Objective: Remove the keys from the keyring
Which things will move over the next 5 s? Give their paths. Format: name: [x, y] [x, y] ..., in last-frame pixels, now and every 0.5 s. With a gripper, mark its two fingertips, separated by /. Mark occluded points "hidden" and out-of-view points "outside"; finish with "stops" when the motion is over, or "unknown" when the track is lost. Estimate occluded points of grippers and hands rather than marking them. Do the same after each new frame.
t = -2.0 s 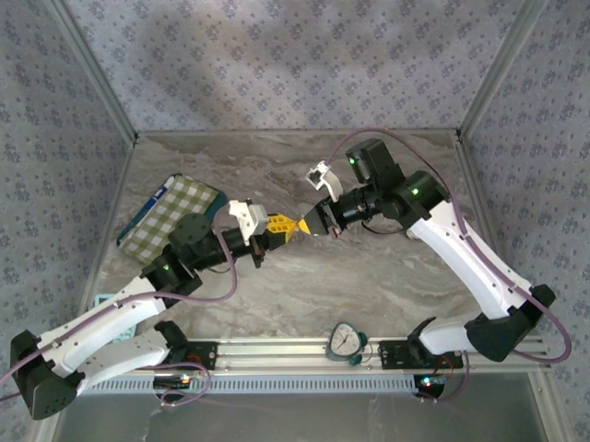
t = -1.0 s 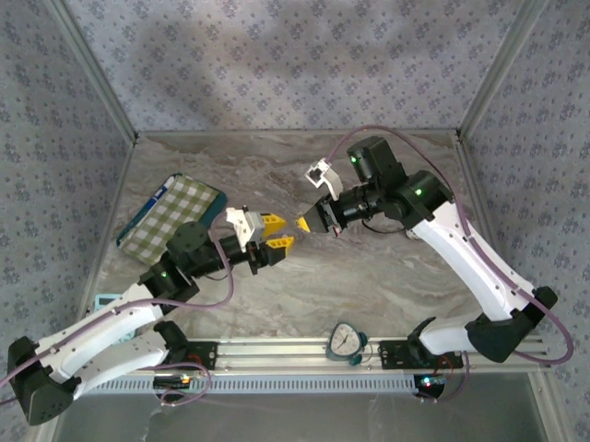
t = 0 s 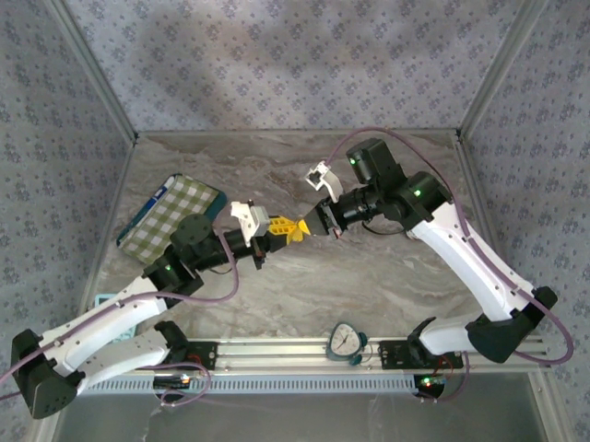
yellow key tag: [297, 235] [304, 222] [304, 222] [296, 231] [299, 231] [291, 234] [301, 226] [295, 229] [291, 229] [293, 225] [295, 225]
robot's left gripper: [296, 226]/[296, 227] [284, 222]/[290, 235] [277, 222]/[286, 239] [289, 219]/[297, 234] [296, 225]/[297, 225] [293, 224]/[294, 225] [279, 223]/[287, 238] [279, 216]/[291, 240] [291, 208]/[304, 234] [294, 202]/[305, 224] [298, 205]/[306, 222]

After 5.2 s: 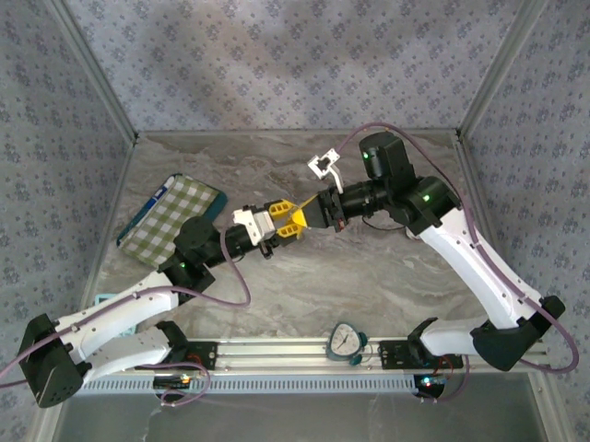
metal keyring: [294, 212] [297, 209] [299, 205] [301, 204] [302, 204] [303, 206] [304, 208] [306, 211] [308, 218] stops
robot's left gripper: [299, 208]/[305, 221] [300, 209]/[305, 220] [301, 207]/[305, 215] [300, 206]/[304, 214] [301, 209]/[303, 213] [298, 205]/[304, 217] [301, 214]/[301, 215] stops
robot's right gripper: [294, 218]/[294, 218] [297, 216]/[297, 216] [298, 212]/[298, 212] [299, 211]/[299, 211] [301, 212]/[302, 211] [302, 215]/[302, 215] [303, 216]/[303, 216] [307, 217]/[307, 217] [314, 224]/[314, 224] [311, 225]/[312, 225] [309, 227]/[310, 227]

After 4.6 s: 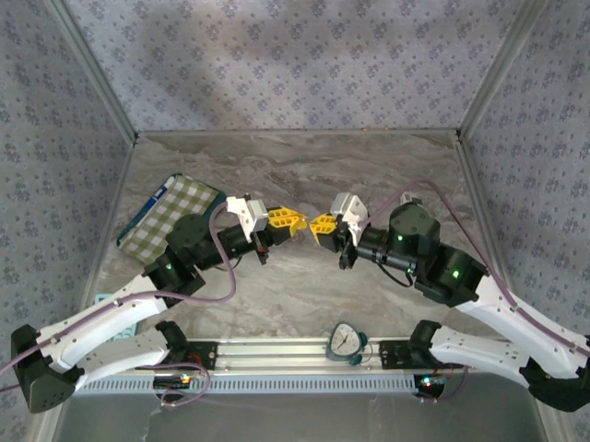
metal keyring: [308, 221] [308, 220] [308, 220] [306, 219] [304, 216] [303, 208] [299, 203] [297, 209] [298, 220] stops
yellow key tag: [300, 225] [301, 223] [301, 222] [302, 223] [302, 221] [301, 213] [297, 210] [294, 217] [295, 227] stops
robot's right gripper: [311, 227]/[311, 226] [309, 226]/[310, 226] [311, 223]/[311, 222] [309, 225]/[309, 225] [306, 223]/[306, 223] [301, 216]/[301, 215] [297, 206]/[297, 206] [298, 213]/[299, 213] [302, 224]/[302, 224] stops

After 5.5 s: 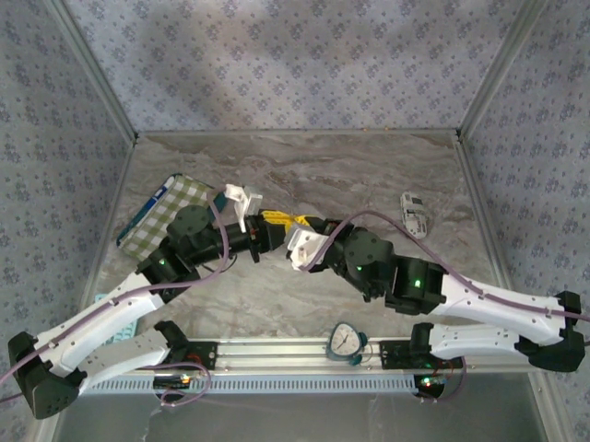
metal keyring: [293, 217] [301, 209] [309, 200] [311, 199] [308, 200] [307, 202] [307, 200] [308, 198] [308, 199] [307, 202] [305, 203]
yellow key tag: [289, 225] [298, 217] [307, 210] [311, 208] [306, 210] [301, 213] [301, 210] [301, 208] [301, 210] [302, 212] [303, 217]
robot's left gripper: [293, 220]/[296, 224] [282, 212]/[289, 226] [265, 198]/[278, 214] [288, 189]/[294, 203] [299, 193]/[301, 207] [303, 196]/[305, 205] [304, 200]/[304, 204] [303, 196]/[305, 206] [304, 196]/[305, 201] [302, 199]/[302, 199] [292, 190]/[294, 195]
robot's right gripper: [296, 222]/[296, 222] [304, 209]/[304, 209] [316, 204]/[317, 203] [319, 204]/[319, 204] [312, 207]/[312, 207] [310, 208]/[311, 208] [311, 203]/[311, 203] [311, 205]/[311, 204] [311, 205]/[311, 205] [311, 207]/[311, 207] [313, 210]/[313, 210]

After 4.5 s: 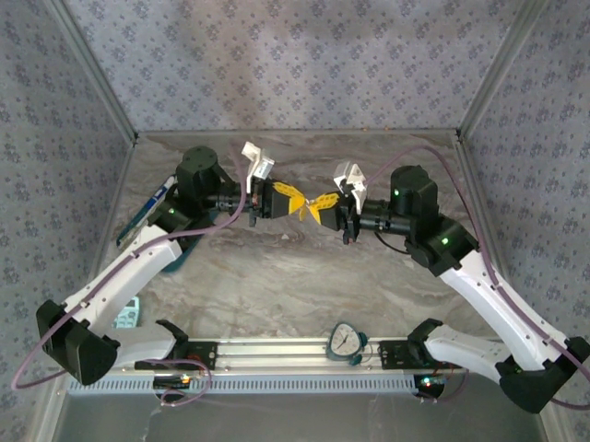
robot's left gripper: [302, 198]/[302, 199] [292, 190]/[294, 195] [295, 189]/[297, 198] [302, 194]/[303, 199] [301, 196]/[301, 197] [292, 190]/[293, 196] [300, 190]/[301, 200] [307, 196]/[307, 200] [304, 200]/[304, 200] [296, 196]/[296, 198] [295, 189]/[297, 199]

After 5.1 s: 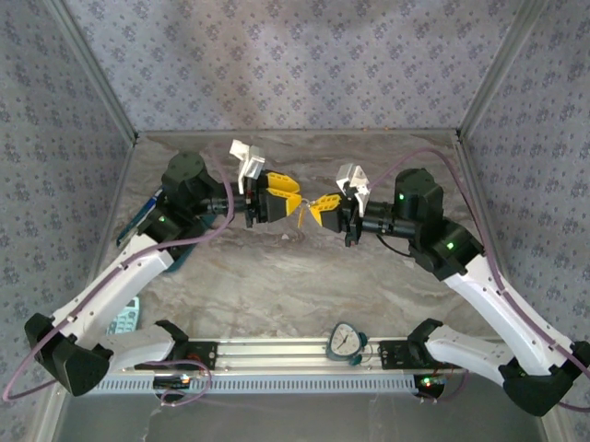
robot's left gripper: [299, 188]/[301, 199] [306, 195]/[307, 203] [307, 200]/[307, 201] [296, 192]/[296, 192] [299, 188]/[301, 197] [308, 198]/[309, 204] [304, 200]/[304, 200] [292, 188]/[293, 192] [299, 183]/[301, 193] [302, 197]/[304, 204] [303, 202]/[303, 203]

